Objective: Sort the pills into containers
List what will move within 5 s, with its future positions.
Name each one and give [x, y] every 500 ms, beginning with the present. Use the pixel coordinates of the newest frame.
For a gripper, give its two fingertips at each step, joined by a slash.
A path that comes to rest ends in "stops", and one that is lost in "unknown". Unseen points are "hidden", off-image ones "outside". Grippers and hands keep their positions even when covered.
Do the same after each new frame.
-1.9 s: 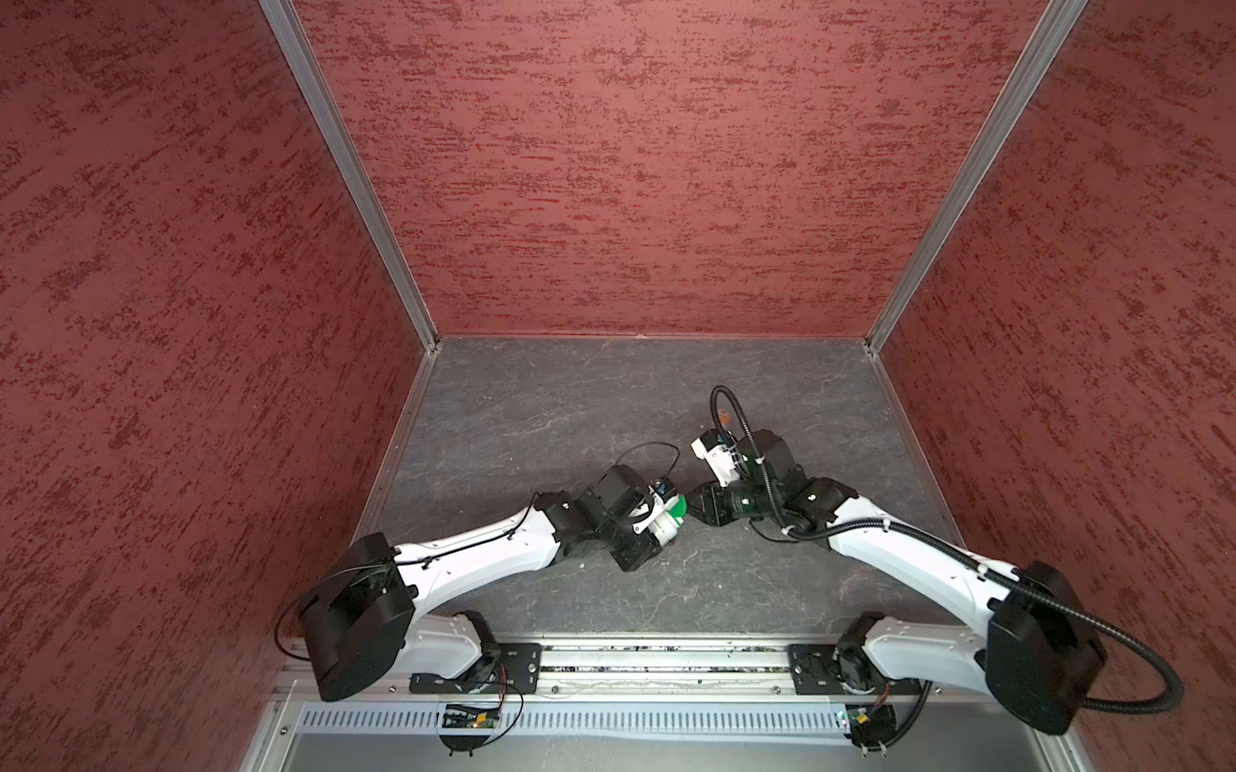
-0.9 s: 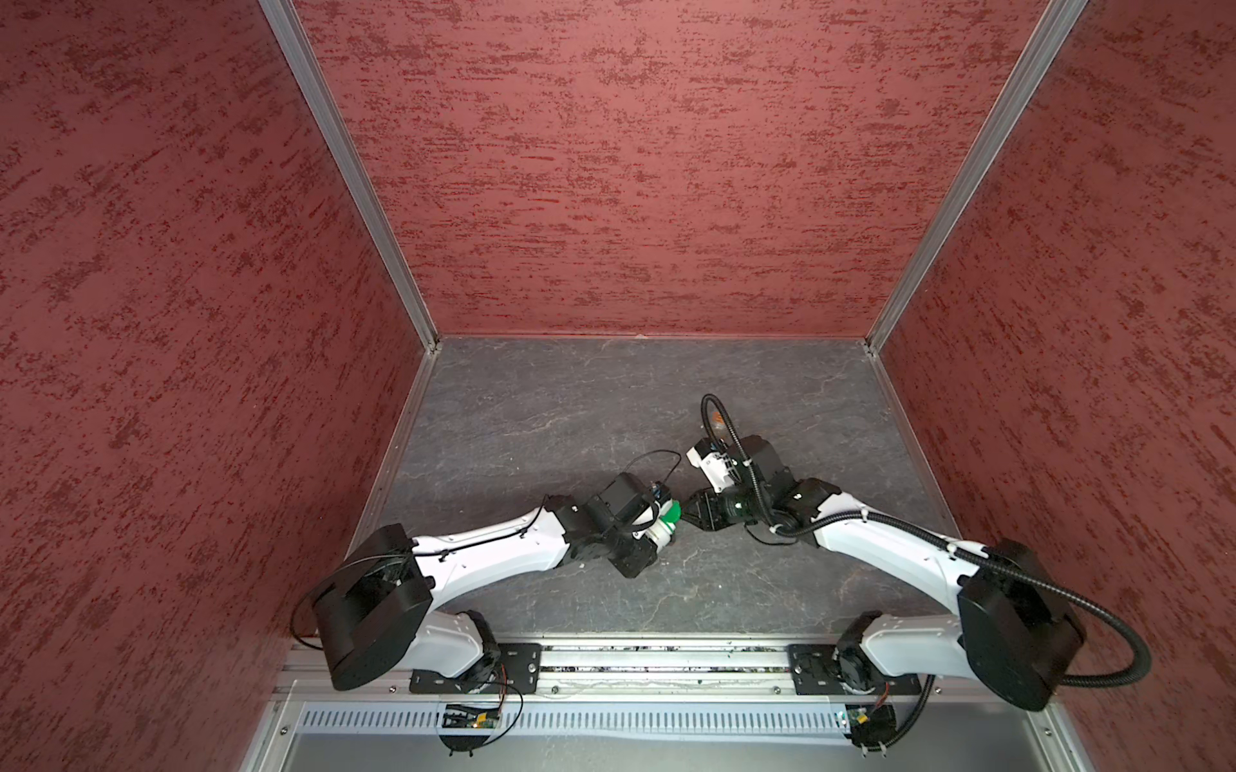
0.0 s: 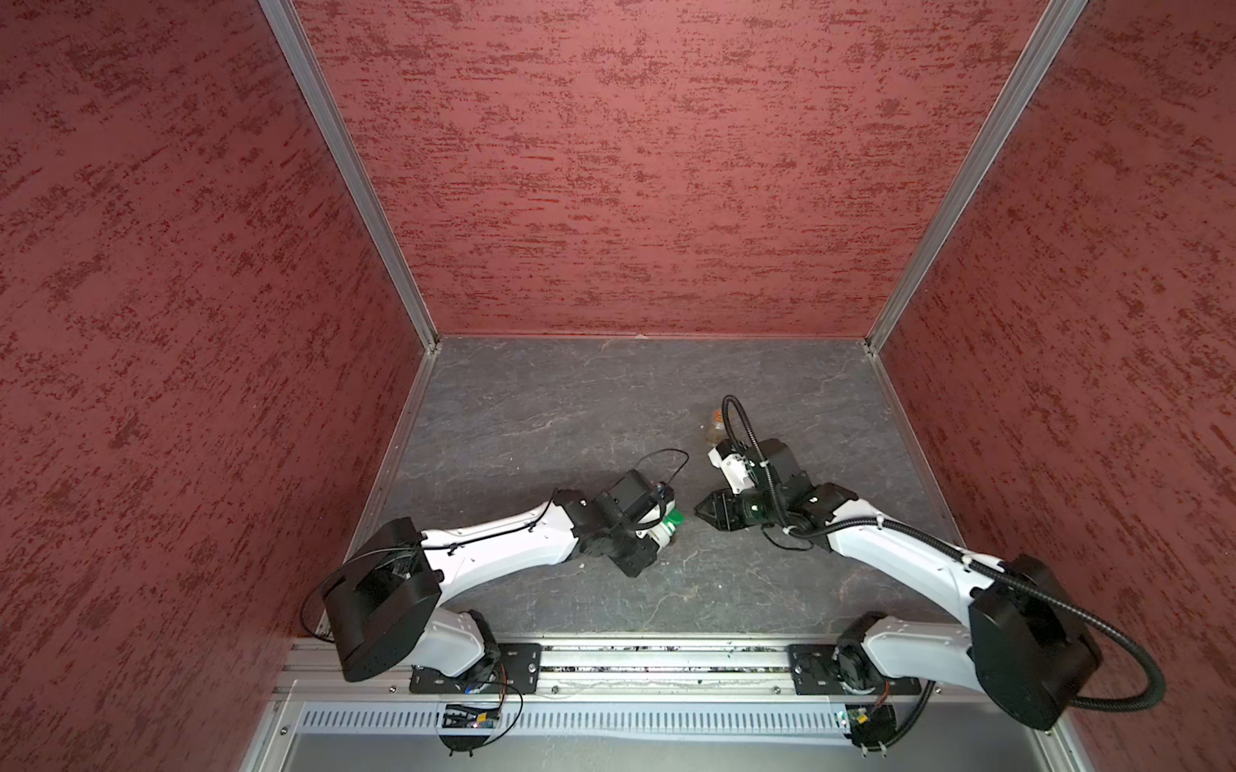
robot's right gripper: [695, 512]/[706, 509] [701, 510]/[712, 507] [697, 520]/[705, 518] [688, 530]/[697, 530] [677, 536]/[687, 537] [675, 533]/[686, 534] stops

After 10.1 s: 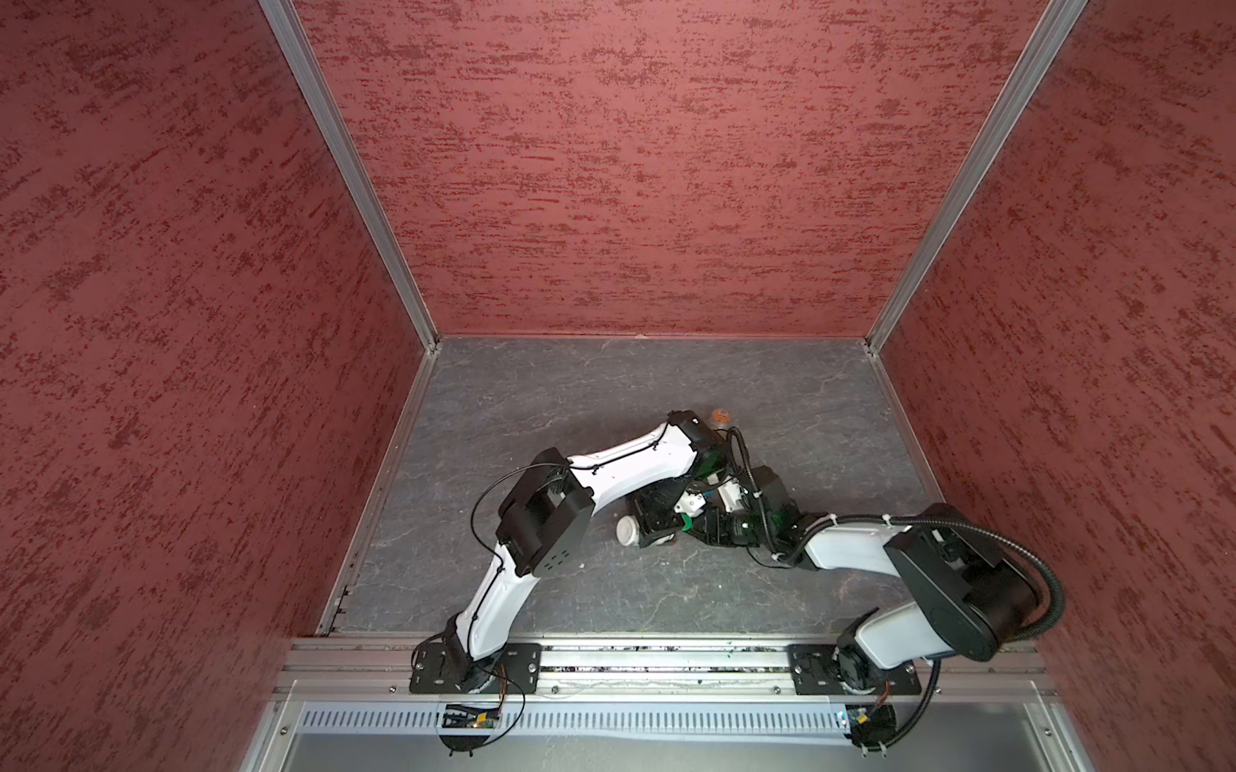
white pill bottle with green cap: [655, 527] [651, 529] [650, 529] [647, 530] [648, 519] [657, 483] [669, 441] [675, 432] [670, 428] [647, 403] hidden
robot's left gripper: [633, 523]/[642, 545] [630, 525]/[639, 548] [628, 526]/[637, 548] [630, 525]/[639, 547] [627, 519]/[637, 540] [636, 482]/[649, 501] [658, 443]/[673, 462] [674, 438]/[688, 458] [665, 433]/[689, 469] [573, 438]/[616, 458] [513, 467]/[549, 464]
robot's right gripper: [682, 528]/[692, 529] [683, 529]/[693, 531] [683, 527]/[694, 529] [688, 516]/[701, 517] [697, 505]/[711, 506] [712, 450]/[732, 452] [691, 447]/[716, 445] [666, 445]/[694, 439] [659, 436]/[676, 432] [626, 399]/[647, 396] [596, 431]/[617, 427]

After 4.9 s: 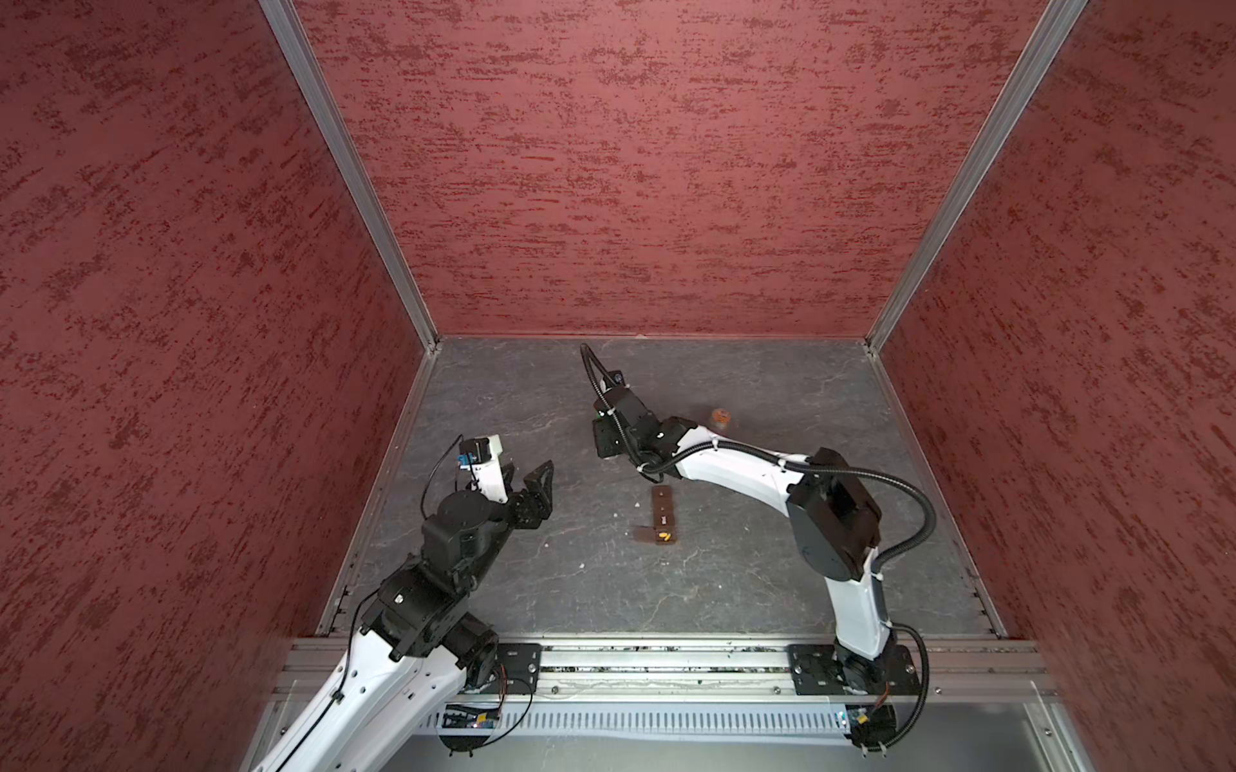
robot's left gripper: [515, 466]/[552, 465] [501, 476]/[535, 467] [494, 481]/[528, 469] [499, 476]/[533, 465] [479, 434]/[509, 419] [545, 431]/[560, 419] [571, 422]/[582, 412] stops
robot's right gripper: [598, 427]/[619, 422] [582, 423]/[602, 419] [578, 424]/[599, 420] [568, 432]/[609, 423] [566, 408]/[610, 403] [597, 391]/[624, 394] [590, 405]/[607, 406] [594, 411]/[605, 412] stops

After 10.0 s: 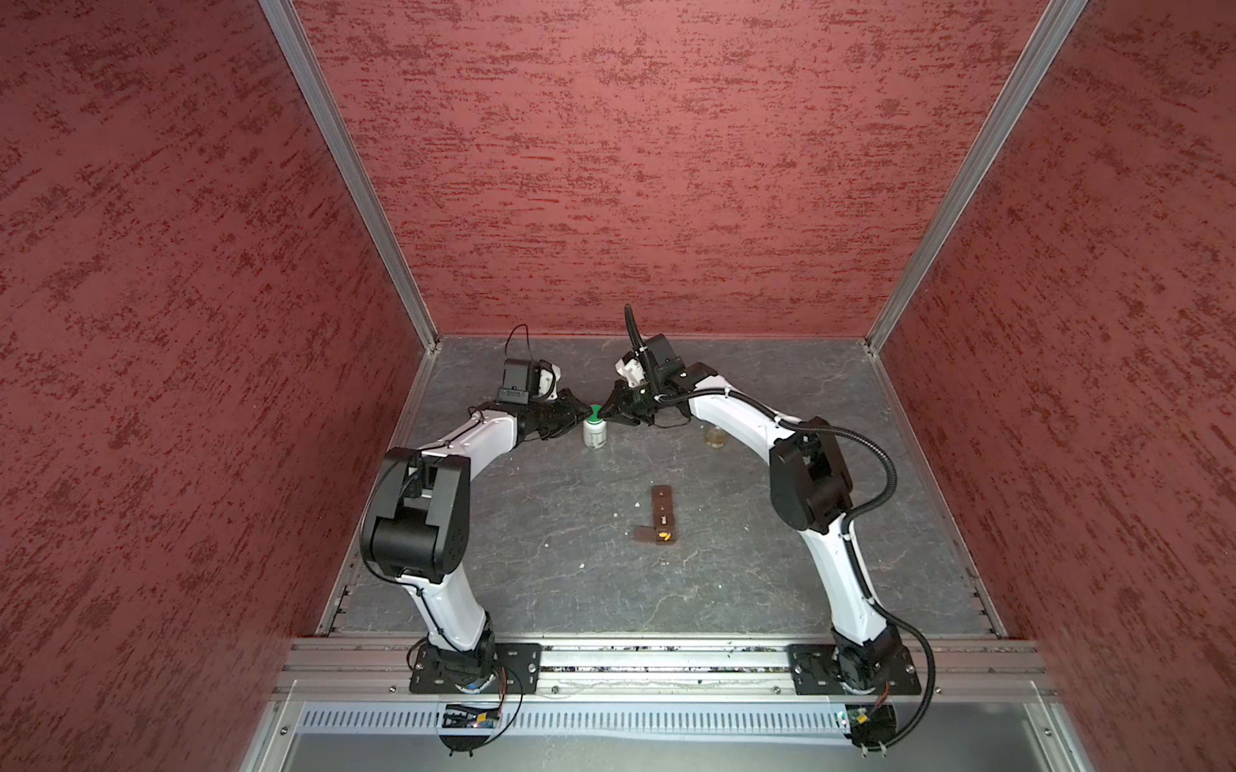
robot's left gripper: [587, 416]/[593, 413] [587, 419]/[595, 414] [574, 418]/[590, 408] [579, 437]/[593, 432] [612, 546]/[616, 545] [628, 537]/[630, 537] [638, 526]/[642, 525] [643, 528]/[658, 526] [644, 532]/[663, 530] [651, 534]/[667, 532] [657, 535]/[668, 533]
robot's right gripper: [599, 416]/[603, 418] [599, 413]/[607, 416] [595, 402]/[614, 408] [633, 417]/[649, 421] [692, 479]/[701, 480] [706, 494]/[716, 495] [707, 498]/[717, 499] [700, 504]/[716, 506] [681, 511]/[701, 514] [676, 535]/[690, 536] [670, 534]/[679, 535]

